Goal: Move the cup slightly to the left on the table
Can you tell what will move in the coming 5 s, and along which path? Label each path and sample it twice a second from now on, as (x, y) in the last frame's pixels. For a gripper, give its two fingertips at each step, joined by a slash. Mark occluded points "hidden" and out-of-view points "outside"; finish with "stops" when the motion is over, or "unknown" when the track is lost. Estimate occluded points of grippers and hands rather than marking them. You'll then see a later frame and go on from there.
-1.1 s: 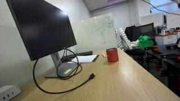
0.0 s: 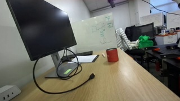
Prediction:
red cup: (112, 55) (112, 55) (112, 55) (112, 55) (112, 55) (112, 55) (111, 55) (110, 55) (109, 55) (107, 57) (107, 60)
gripper: (113, 7)/(113, 0) (115, 22)/(113, 20) (120, 30)/(115, 31) (120, 30)/(115, 32) (118, 39)/(113, 41) (118, 45)/(112, 49) (116, 51)/(113, 53) (114, 51)/(113, 52) (111, 51)/(111, 51) (110, 53)/(109, 54) (110, 56)/(110, 56)

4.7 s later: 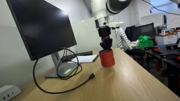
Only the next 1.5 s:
red cup: (107, 58) (107, 60) (106, 62) (106, 62)
gripper: (110, 54)/(109, 55) (110, 57)/(110, 57) (108, 56)/(106, 58) (110, 47)/(104, 49)

